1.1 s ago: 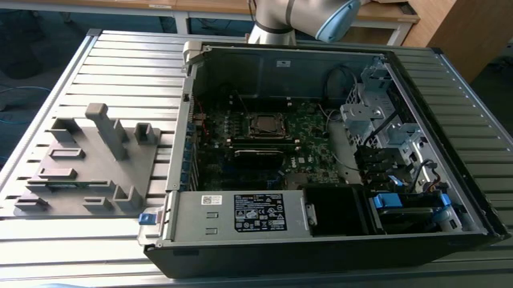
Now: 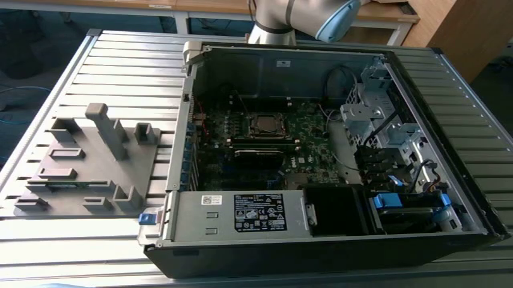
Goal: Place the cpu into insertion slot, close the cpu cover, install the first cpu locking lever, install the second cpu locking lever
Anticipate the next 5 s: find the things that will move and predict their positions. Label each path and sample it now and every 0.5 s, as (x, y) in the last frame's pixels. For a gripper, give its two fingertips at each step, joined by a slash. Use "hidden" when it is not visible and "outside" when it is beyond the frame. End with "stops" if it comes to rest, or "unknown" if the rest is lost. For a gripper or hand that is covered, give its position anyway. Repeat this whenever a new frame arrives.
gripper: outside outside outside outside outside outside outside (241, 2)/(241, 2) stops

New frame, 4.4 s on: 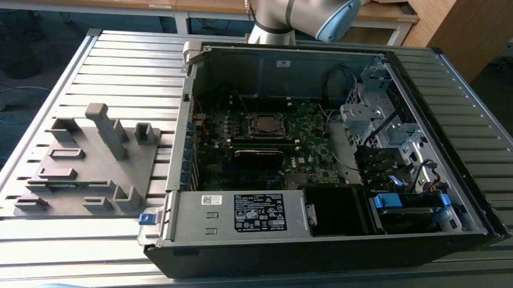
gripper: (241, 5)/(241, 5) (241, 5)/(241, 5) (241, 9)/(241, 9) (241, 15)/(241, 15) (241, 20)/(241, 20) (241, 23)/(241, 23) (241, 23)/(241, 23) (241, 24)/(241, 24) (241, 28)/(241, 28) (241, 33)/(241, 33) (241, 36)/(241, 36)

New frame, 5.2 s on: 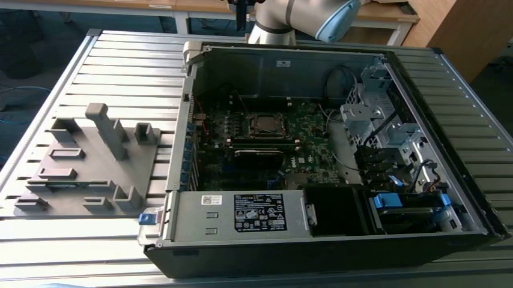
gripper: (241, 36)/(241, 36) (241, 36)/(241, 36) (241, 38)/(241, 38) (241, 41)/(241, 41) (241, 42)/(241, 42) (241, 42)/(241, 42) (241, 44)/(241, 44) (241, 45)/(241, 45) stops

